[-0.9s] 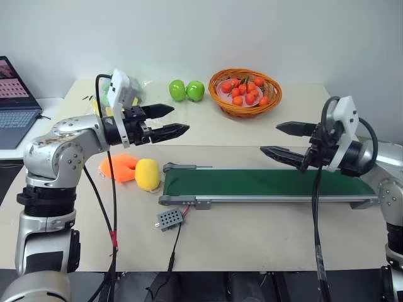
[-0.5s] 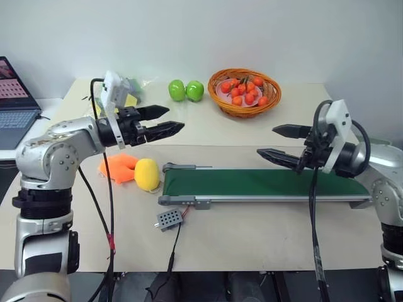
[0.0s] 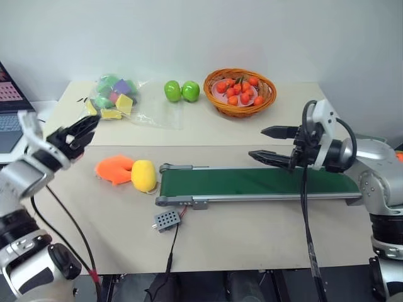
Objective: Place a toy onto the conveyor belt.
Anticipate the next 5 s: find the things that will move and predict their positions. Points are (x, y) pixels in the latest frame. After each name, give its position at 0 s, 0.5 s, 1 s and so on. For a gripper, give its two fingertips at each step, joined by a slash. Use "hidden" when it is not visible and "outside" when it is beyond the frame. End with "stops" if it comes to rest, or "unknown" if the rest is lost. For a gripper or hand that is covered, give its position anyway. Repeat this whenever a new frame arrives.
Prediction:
orange plush fish: (119, 169) (119, 169) (120, 169) (122, 168) (107, 167) (96, 115) (159, 123) (185, 152) (193, 177) (221, 177) (249, 178)
left gripper: (100, 116)/(95, 131) (76, 171)/(81, 191) (104, 167)/(108, 186) (116, 164)/(117, 181) (102, 166)/(102, 177) (96, 118)/(96, 125) (151, 123)/(151, 133) (179, 150)/(177, 157) (192, 174)/(188, 178) (189, 159)/(190, 169) (186, 144)/(192, 161)
right gripper: (261, 131)/(248, 153) (258, 135)/(246, 157) (267, 137)/(254, 158) (271, 137)/(258, 159) (271, 137)/(258, 159) (271, 139)/(257, 161) (271, 143)/(257, 164) (274, 143)/(260, 164) (277, 141)/(262, 163) (279, 136)/(264, 158) (281, 131)/(266, 154)

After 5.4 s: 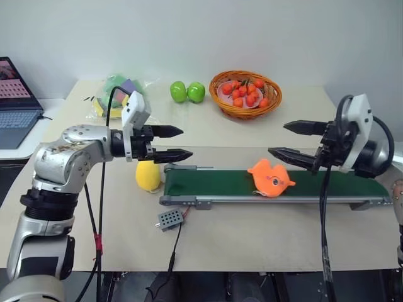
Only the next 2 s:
orange plush fish: (271, 179) (307, 179) (341, 180) (360, 181) hidden
left gripper: (184, 131)/(193, 154) (190, 125)/(200, 147) (192, 116)/(204, 139) (191, 111)/(204, 133) (190, 111)/(203, 133)

